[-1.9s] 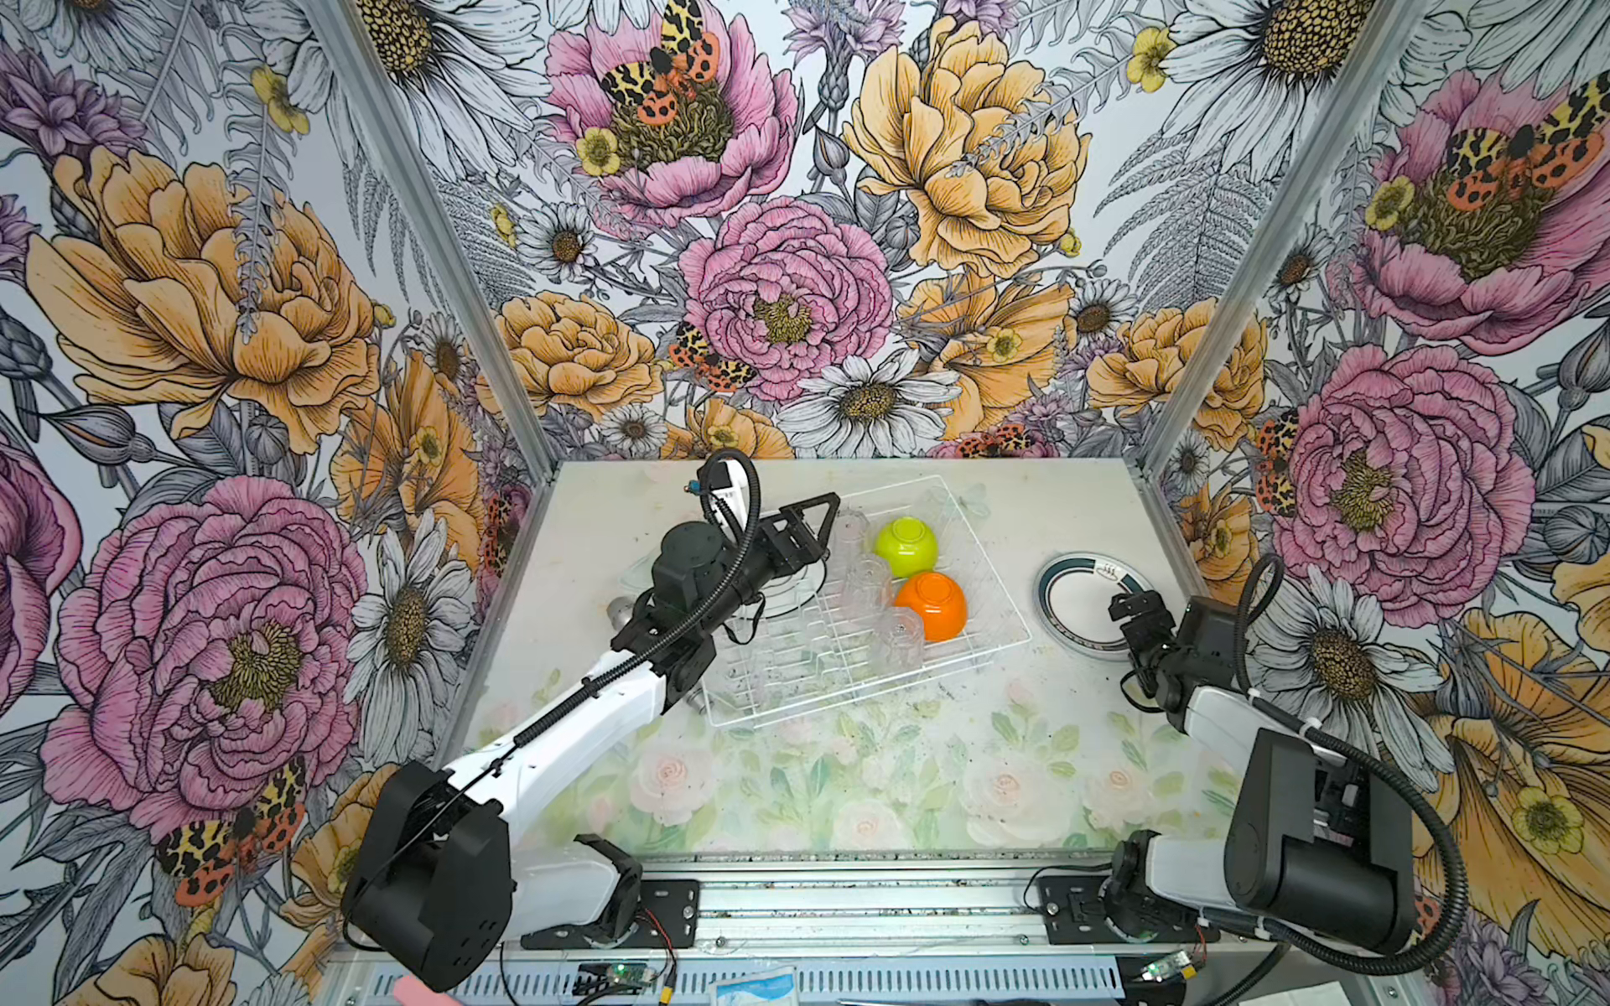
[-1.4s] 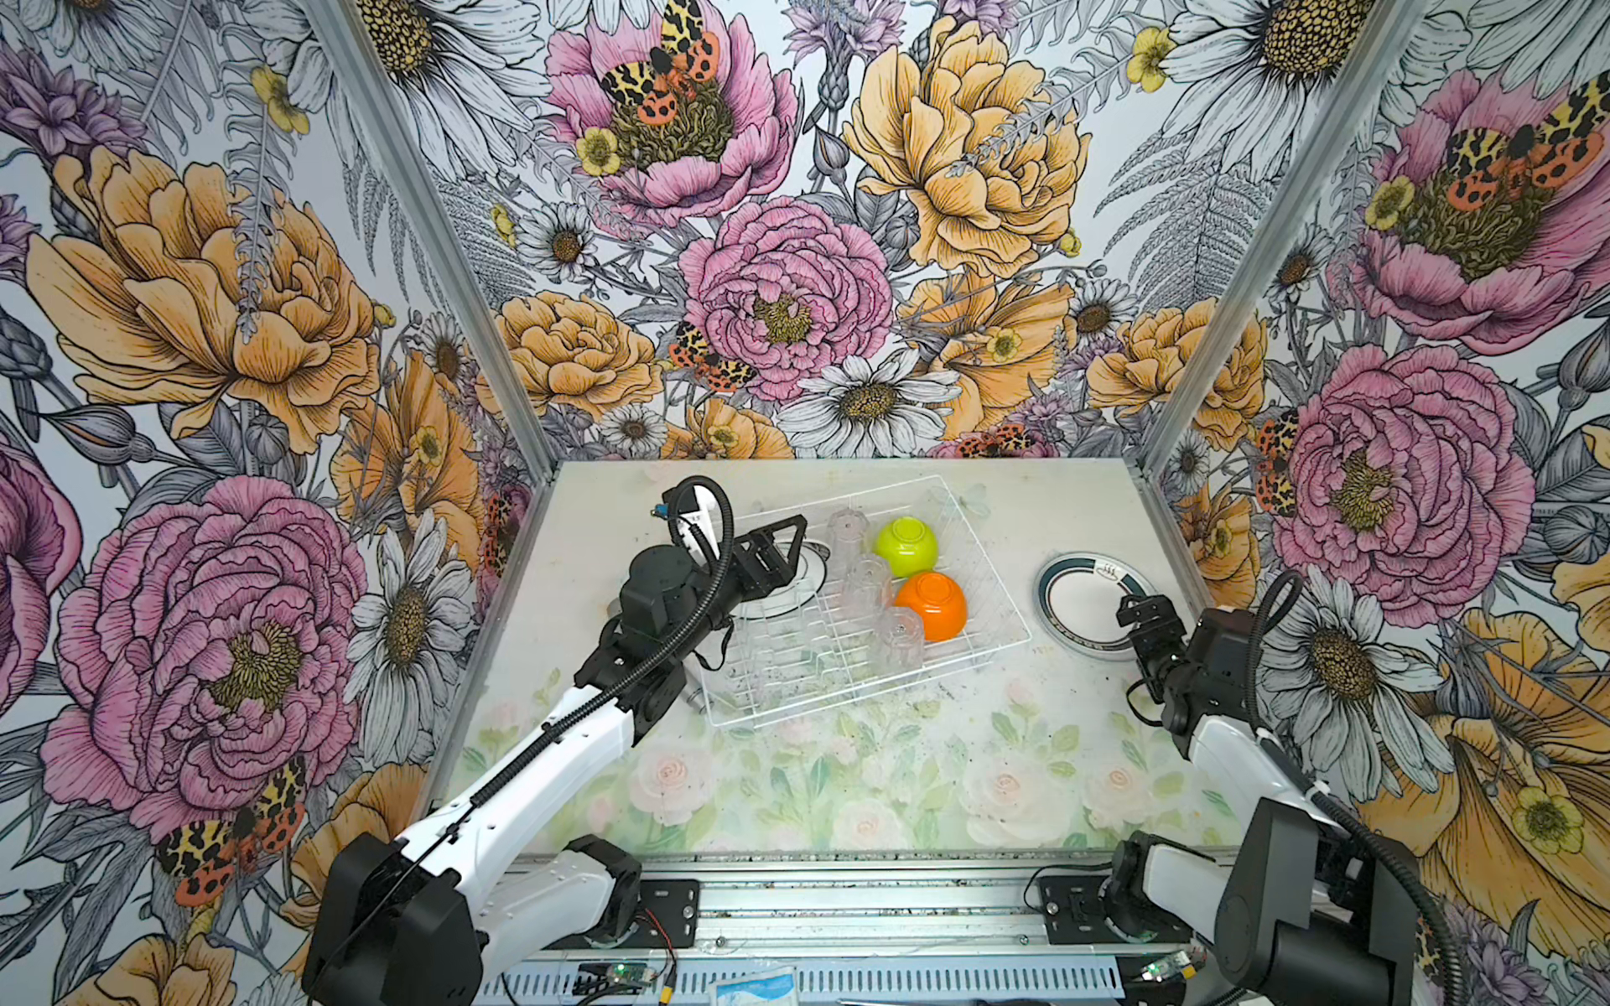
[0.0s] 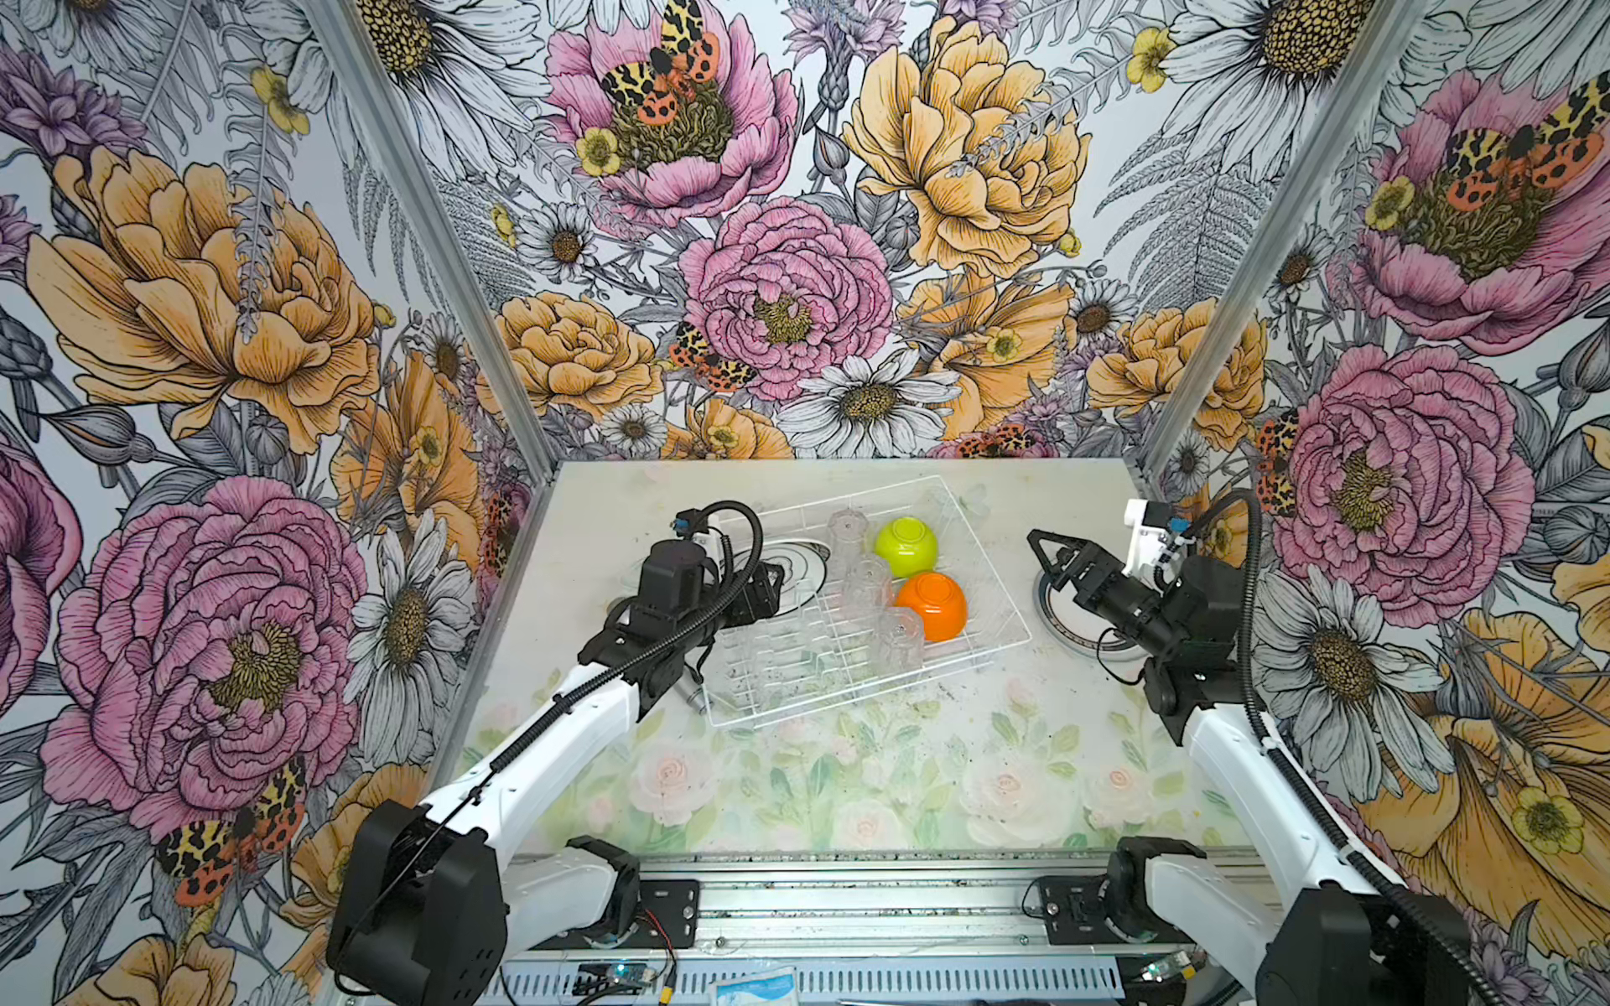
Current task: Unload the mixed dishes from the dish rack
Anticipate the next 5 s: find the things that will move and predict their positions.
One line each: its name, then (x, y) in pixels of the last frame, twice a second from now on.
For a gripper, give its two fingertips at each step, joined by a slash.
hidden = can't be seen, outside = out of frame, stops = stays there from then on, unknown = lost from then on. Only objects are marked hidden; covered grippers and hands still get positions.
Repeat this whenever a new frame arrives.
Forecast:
white plate with thin dark rim: (775, 578) (775, 578) (775, 578) (779, 578) (785, 576) (785, 576) (780, 573) (776, 565) (772, 556) stops
left gripper: (782, 566)/(775, 606) (772, 575)/(766, 617) (767, 579)/(761, 619) (765, 574)/(757, 611) (767, 576)/(757, 609) (772, 573)/(760, 601) (752, 566)/(747, 581) (742, 562)/(737, 576) (731, 558)/(728, 571) (724, 551)/(721, 563) (724, 538)/(720, 549)
right gripper: (1029, 533)/(1054, 583) (1024, 535)/(1051, 583) (1019, 536)/(1049, 583) (1018, 533)/(1048, 580) (1014, 518)/(1044, 563) (1001, 503)/(1034, 551) (991, 493)/(1024, 538) (986, 490)/(1018, 535) (981, 487)/(1012, 532) stops

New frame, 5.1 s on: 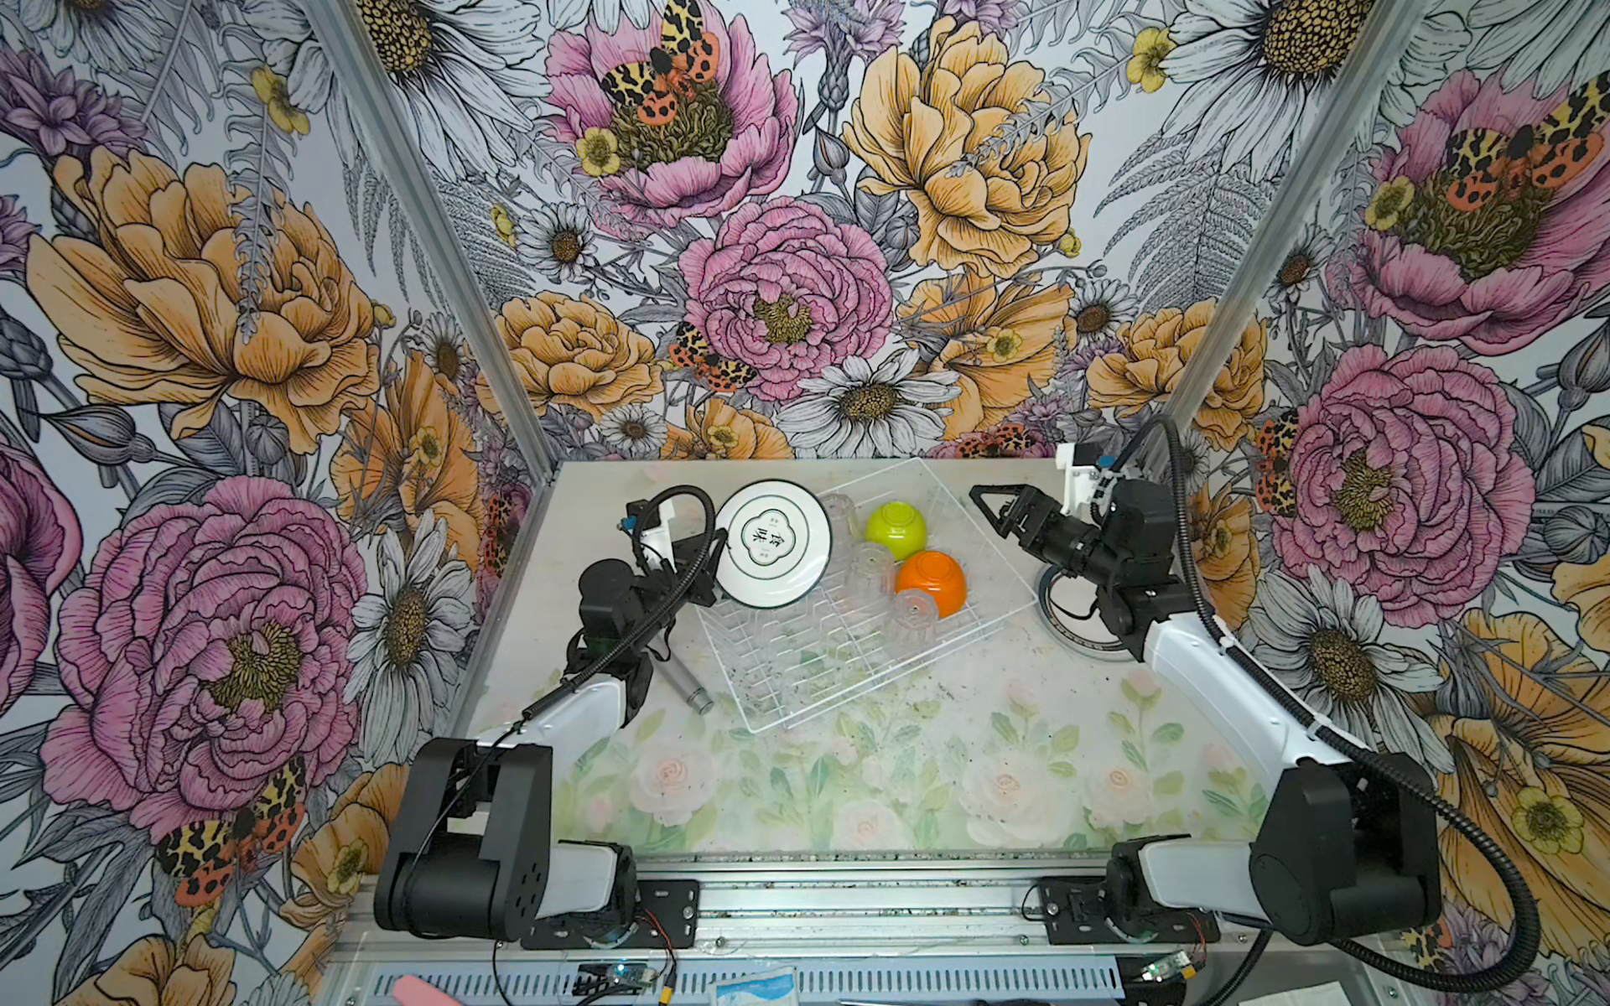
white plate with thin dark rim: (770, 543) (772, 533) (772, 523) (807, 510) (849, 495) (869, 493) (878, 498) (900, 504) (944, 505) (1024, 524) (1091, 554)
left gripper: (724, 536)/(720, 546) (727, 526)/(722, 536) (724, 518)/(722, 528) (761, 509)/(759, 519) (801, 498)/(799, 508) (821, 493)/(818, 503) (832, 497)/(829, 509) (847, 495)/(840, 520) (851, 499)/(838, 538) (842, 514)/(827, 562) (835, 526)/(820, 575)
right gripper: (969, 490)/(1001, 533) (948, 498)/(981, 541) (948, 490)/(979, 536) (937, 490)/(963, 536) (915, 489)/(938, 536) (911, 498)/(933, 541) (913, 499)/(932, 536) (933, 508)/(940, 520) (976, 513)/(982, 524) (1056, 540)/(1058, 551) (1118, 575)/(1117, 588)

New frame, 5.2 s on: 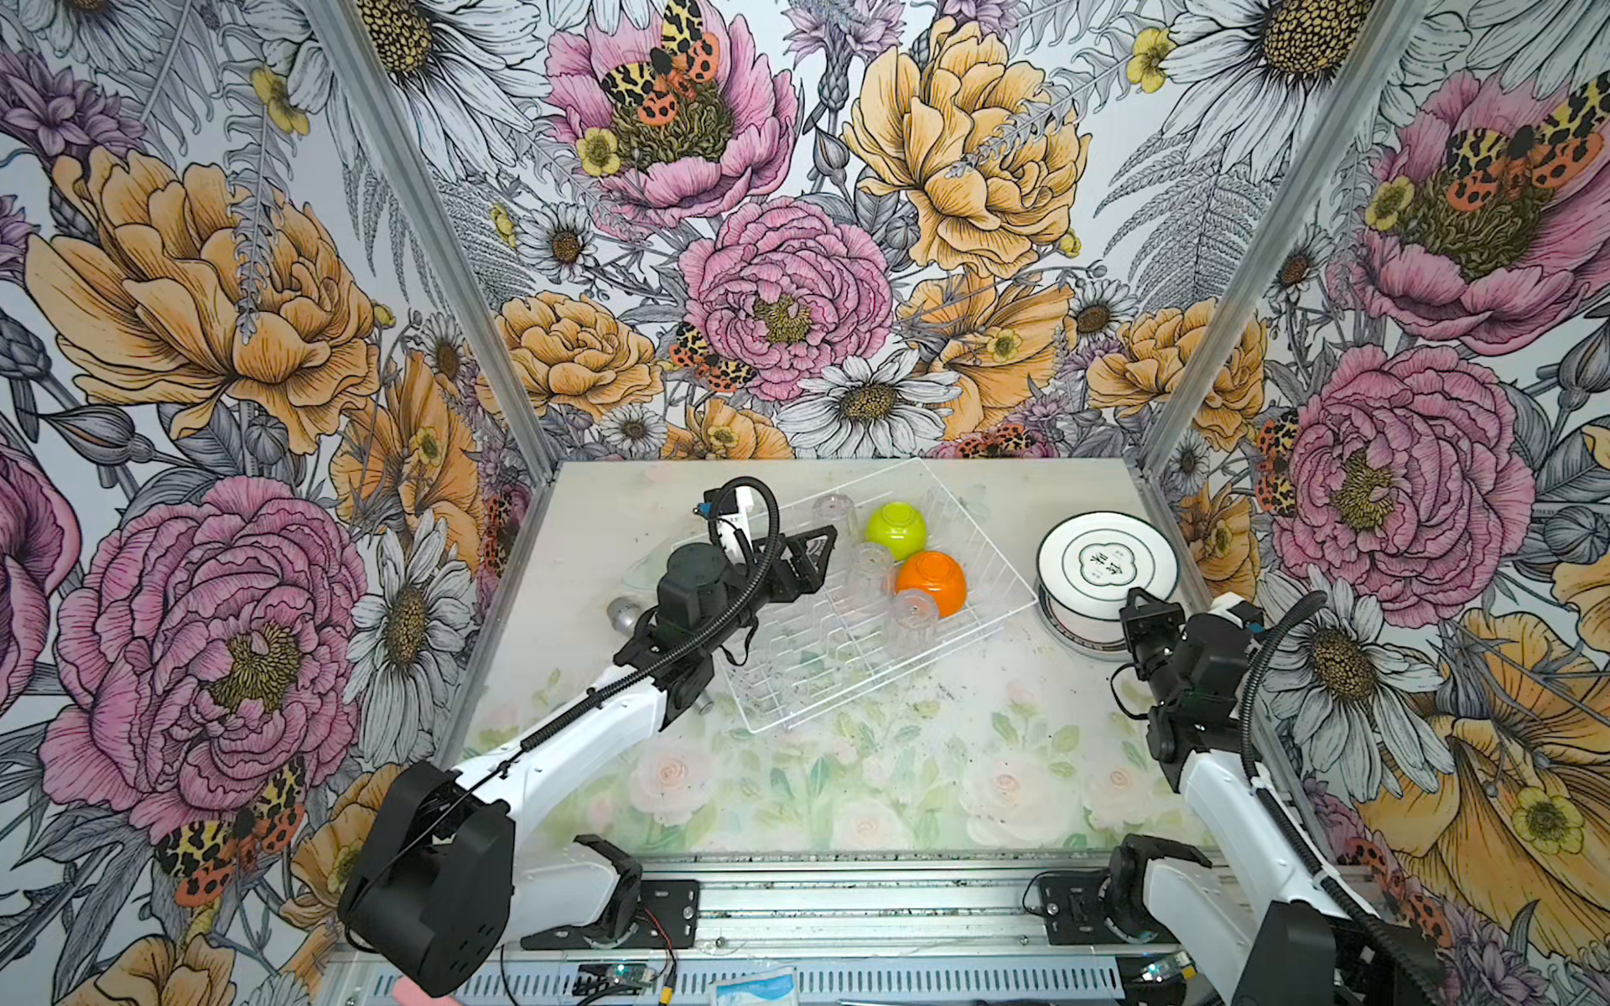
white plate with thin dark rim: (1107, 566) (1108, 595) (1096, 599) stops
left gripper: (835, 528)/(820, 576) (836, 531)/(821, 579) (838, 533)/(823, 581) (838, 534)/(822, 581) (837, 535)/(822, 583) (836, 537)/(821, 585) (831, 539)/(817, 587) (812, 546)/(800, 592) (792, 552)/(783, 598) (782, 563)/(774, 608) (787, 581)/(780, 624)
right gripper: (1132, 589)/(1130, 601) (1131, 619)/(1127, 630) (1121, 619)/(1119, 631) (1120, 612)/(1118, 626) (1122, 602)/(1123, 627) (1125, 592)/(1128, 628) (1122, 582)/(1128, 628) (1098, 577)/(1109, 622) (1074, 572)/(1091, 617) (1039, 576)/(1061, 620) (989, 594)/(1014, 636)

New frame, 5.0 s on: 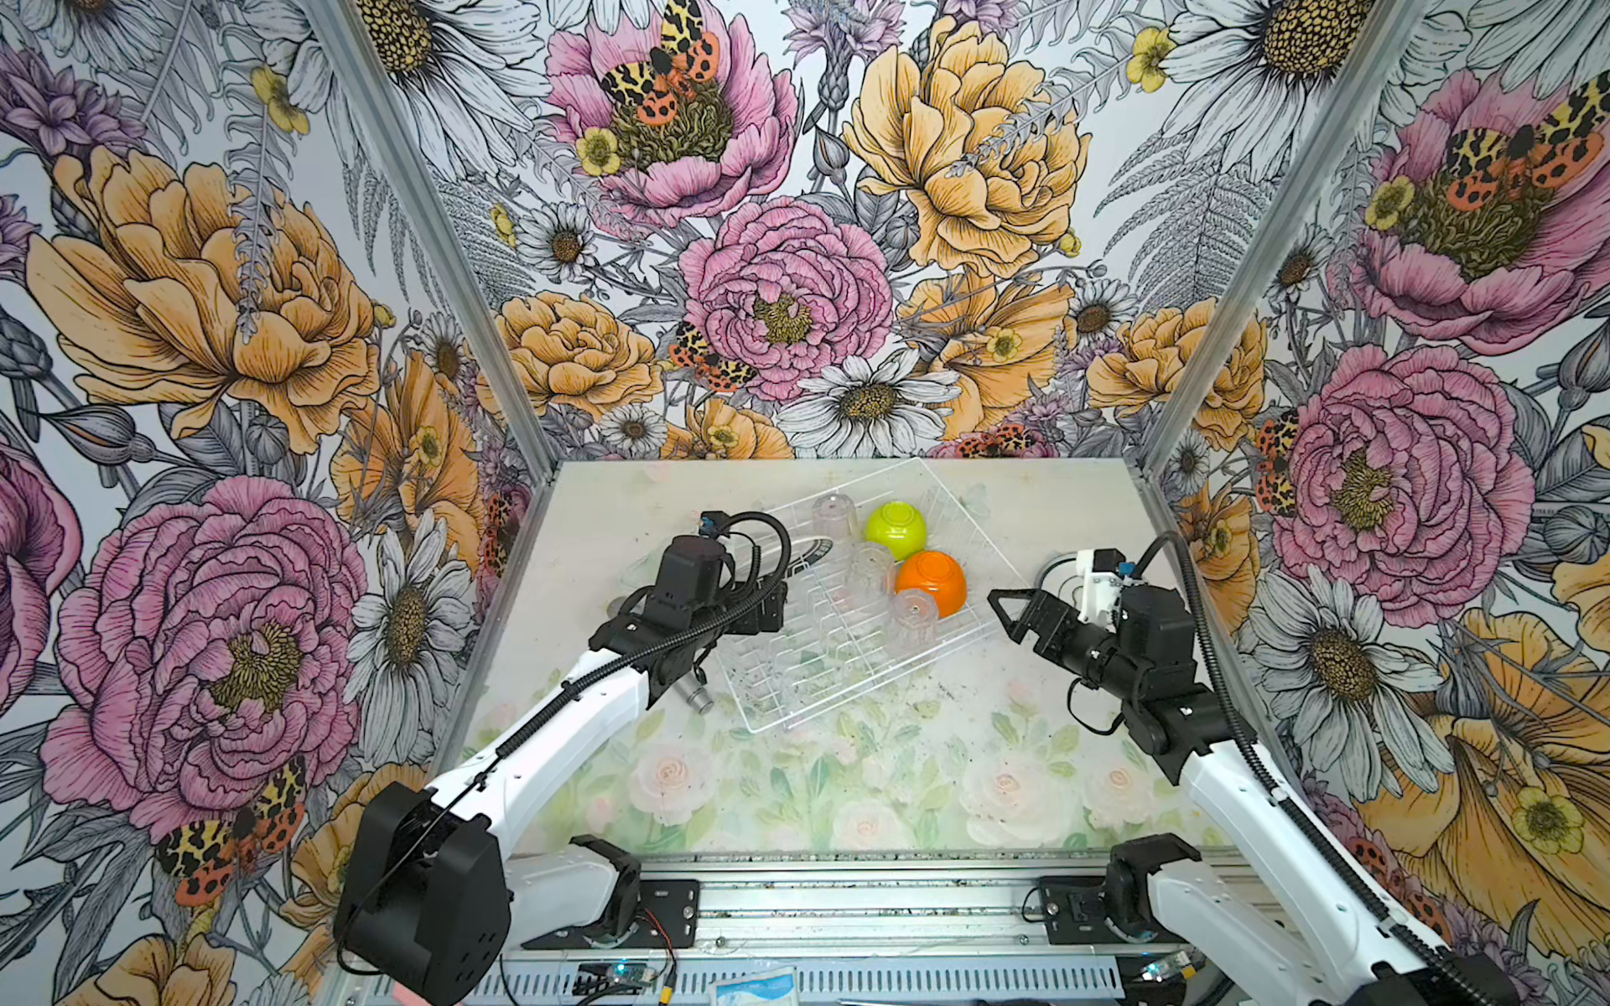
plate with green and red rim: (775, 571) (776, 571) (777, 571) (777, 569) (775, 562) (781, 557) (780, 548) (778, 538) (775, 528) (785, 527) (797, 528)
left gripper: (787, 581)/(780, 624) (779, 580)/(771, 622) (771, 579)/(761, 620) (771, 573)/(759, 609) (768, 569)/(758, 600) (765, 584)/(757, 601) (756, 585)/(751, 598) (745, 581)/(742, 594) (734, 577)/(734, 589) (742, 576)/(741, 587) (755, 576)/(752, 586)
right gripper: (989, 594)/(1014, 636) (983, 597)/(1012, 645) (982, 598)/(1013, 649) (979, 599)/(1012, 653) (979, 597)/(1011, 654) (976, 602)/(1007, 658) (951, 597)/(979, 651) (919, 589)/(944, 641) (887, 580)/(910, 631) (873, 567)/(894, 619) (863, 553)/(883, 606)

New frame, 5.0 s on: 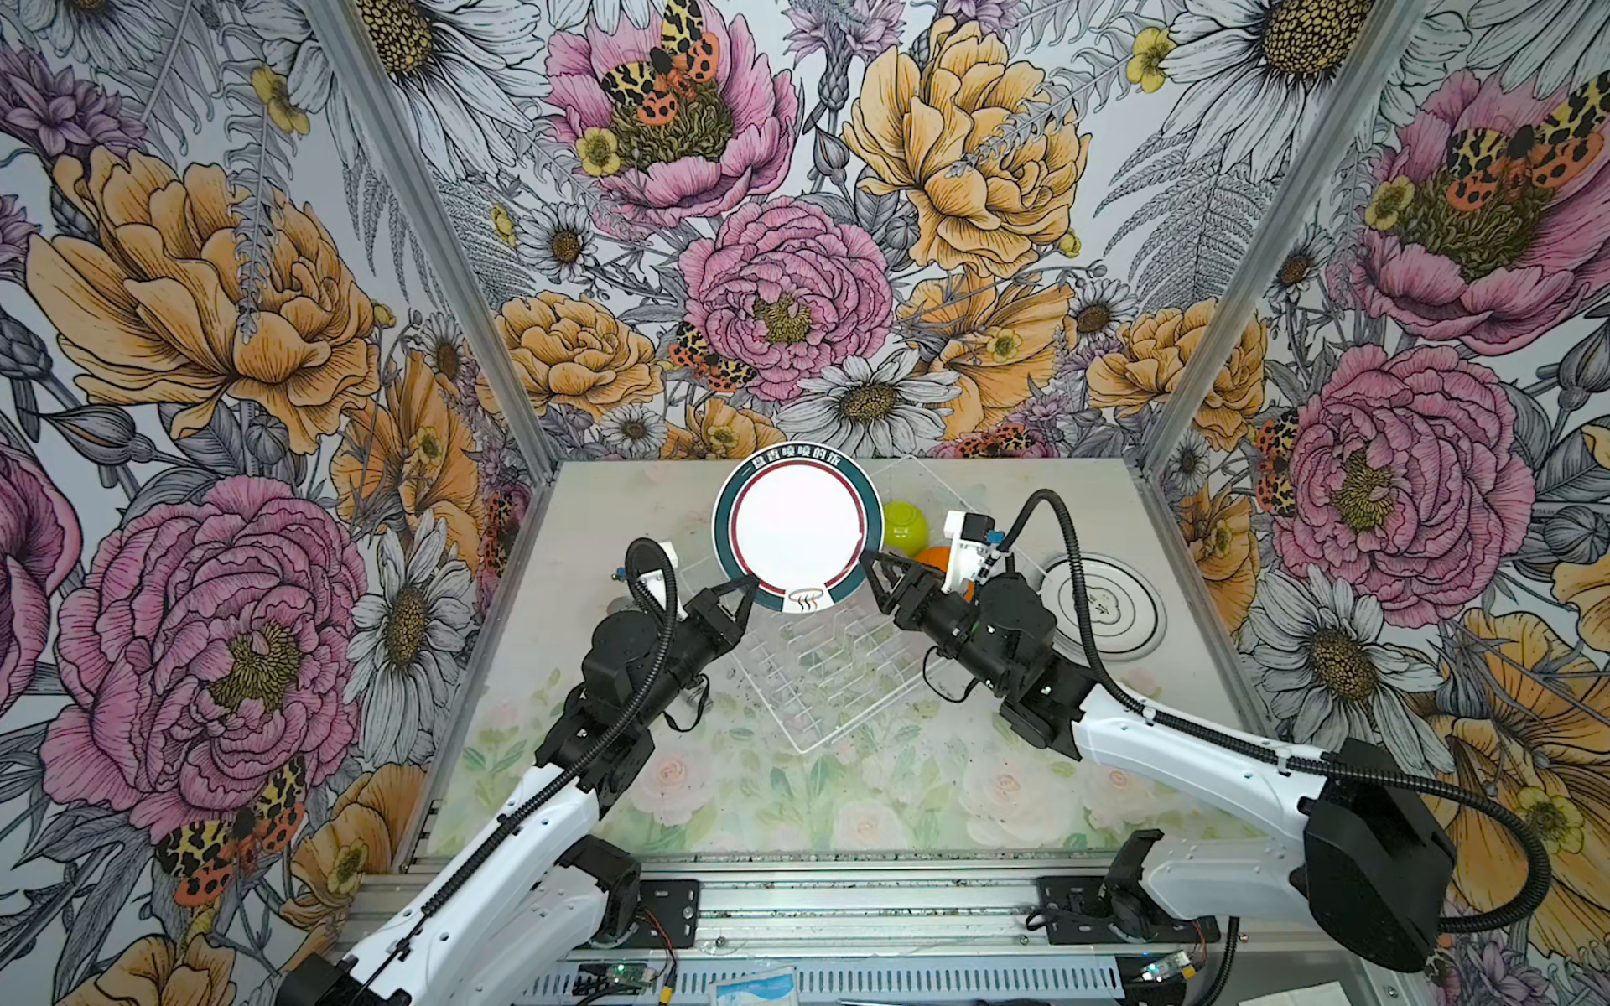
plate with green and red rim: (797, 528) (804, 524) (814, 530) (821, 534) (823, 536) (845, 548) (932, 547) (1053, 544) (1111, 565) (1144, 579) (1131, 590)
left gripper: (755, 576)/(752, 586) (764, 574)/(761, 584) (772, 578)/(769, 588) (776, 579)/(774, 589) (777, 571)/(772, 590) (784, 569)/(772, 609) (793, 587)/(775, 642) (812, 616)/(813, 663) (813, 623)/(849, 654) stops
right gripper: (863, 553)/(883, 606) (854, 547)/(874, 596) (854, 544)/(867, 580) (855, 544)/(862, 563) (859, 547)/(862, 559) (878, 560)/(881, 571) (960, 563)/(962, 573) (1076, 571)/(1075, 581) (1129, 595)/(1124, 605) (1149, 612)/(1142, 622) (1130, 618)/(1122, 628)

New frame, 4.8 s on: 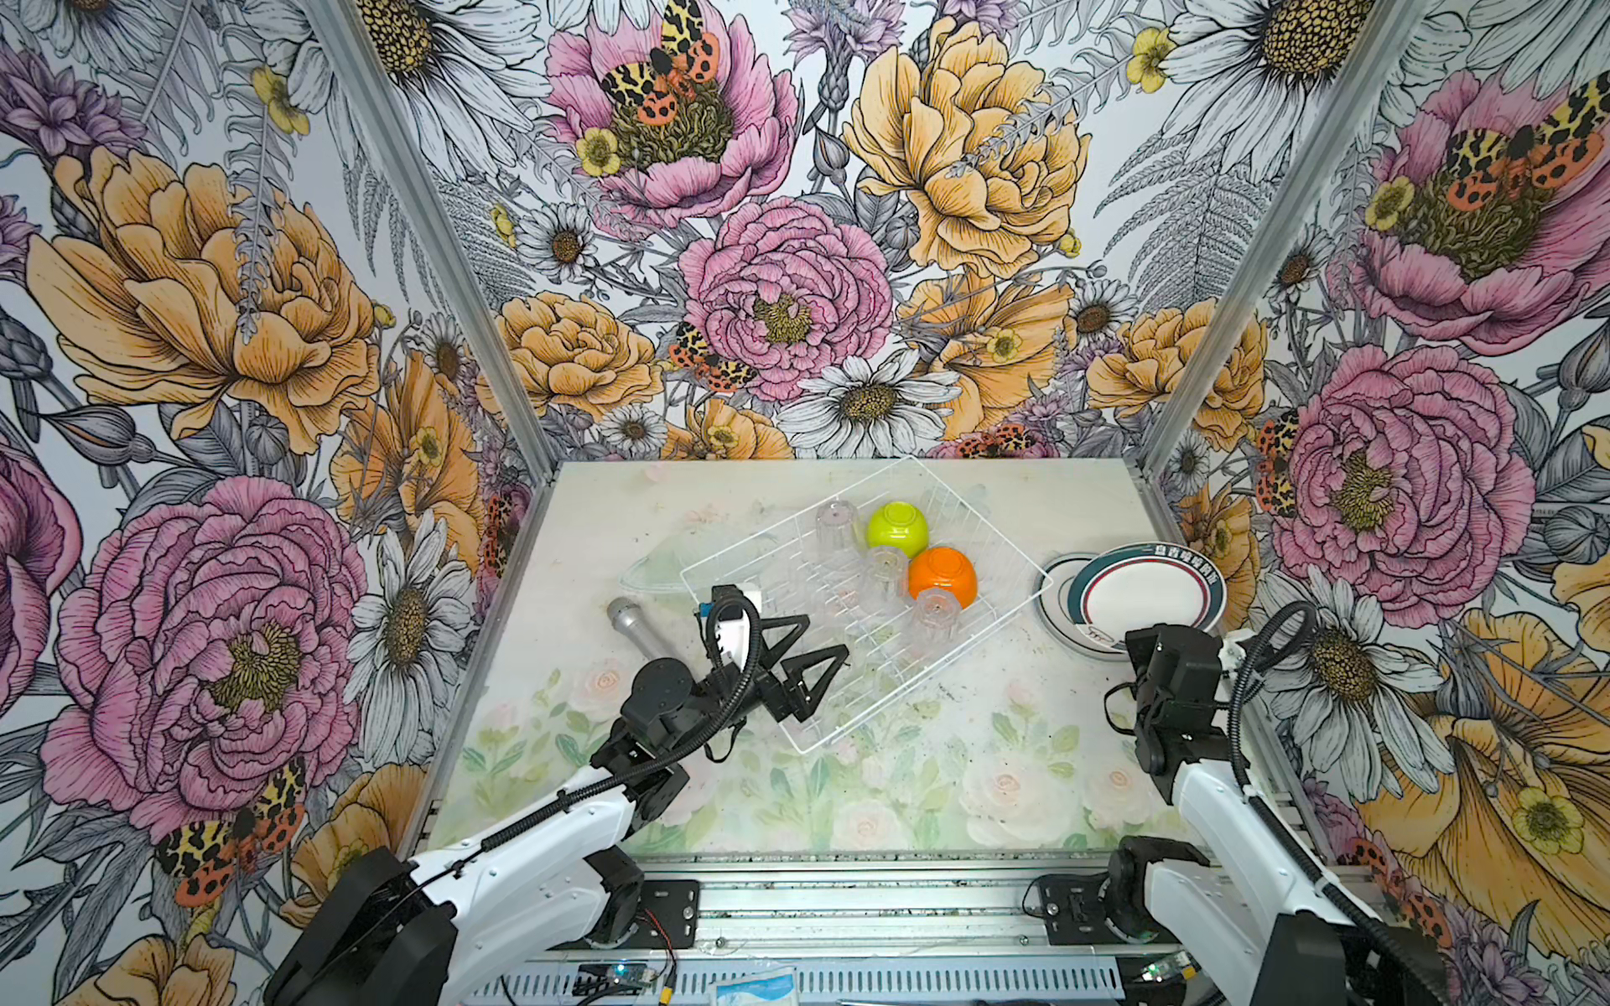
plate with green and red rim: (1142, 591) (1119, 591) (1109, 598) stops
left gripper: (808, 619)/(845, 649) (805, 616)/(845, 648) (806, 617)/(846, 646) (808, 619)/(847, 647) (806, 619)/(845, 648) (803, 621)/(845, 647) (794, 625)/(841, 643) (782, 622)/(832, 633) (766, 623)/(819, 625) (747, 631)/(800, 626) (727, 626)/(782, 619)
right gripper: (1137, 629)/(1130, 639) (1120, 611)/(1114, 621) (1113, 611)/(1108, 621) (1112, 611)/(1108, 622) (1101, 609)/(1105, 627) (1094, 611)/(1108, 634) (1088, 608)/(1098, 633) (1075, 594)/(1077, 620) (1040, 567)/(1057, 598) (1011, 550)/(1032, 582) (1004, 546)/(1021, 576)

